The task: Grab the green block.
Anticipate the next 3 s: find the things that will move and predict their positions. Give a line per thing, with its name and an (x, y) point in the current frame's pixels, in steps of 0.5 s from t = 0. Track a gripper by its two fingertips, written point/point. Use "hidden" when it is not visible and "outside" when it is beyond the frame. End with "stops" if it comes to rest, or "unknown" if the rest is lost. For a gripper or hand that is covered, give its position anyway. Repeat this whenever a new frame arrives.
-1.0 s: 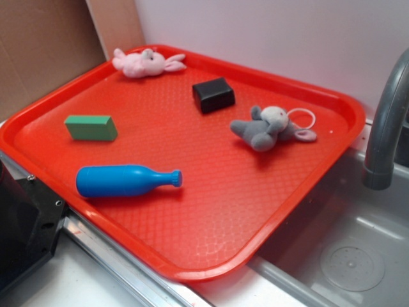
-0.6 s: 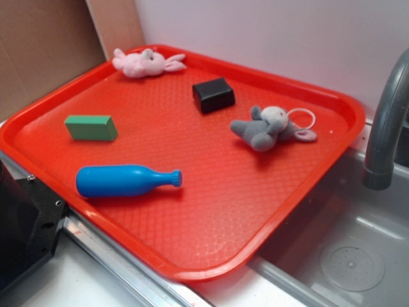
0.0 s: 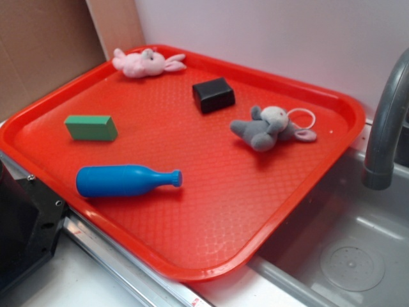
green rectangular block: (91, 128) (91, 128) (91, 128) (91, 128) (91, 128) (93, 121) (94, 100)
robot's right gripper: outside (95, 52)/(87, 75) (109, 92)/(93, 115) (103, 109)/(83, 132) (97, 118)/(86, 146) (98, 126)/(90, 147) (95, 76)/(100, 88)

